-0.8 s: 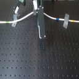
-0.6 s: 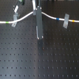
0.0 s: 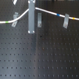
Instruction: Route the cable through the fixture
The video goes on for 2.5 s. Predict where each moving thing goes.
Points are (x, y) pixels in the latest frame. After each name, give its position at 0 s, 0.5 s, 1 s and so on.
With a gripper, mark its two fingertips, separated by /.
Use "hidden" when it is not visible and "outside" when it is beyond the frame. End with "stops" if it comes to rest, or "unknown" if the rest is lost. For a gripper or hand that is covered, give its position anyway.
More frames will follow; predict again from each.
white cable: (38, 9) (37, 8) (38, 10) (38, 10) (38, 11) (38, 11)
robot gripper: (34, 10)/(34, 8) (33, 10)/(34, 8) (34, 11)/(34, 9) (34, 11)/(35, 9) (34, 12)/(35, 9) (34, 12)/(35, 9)

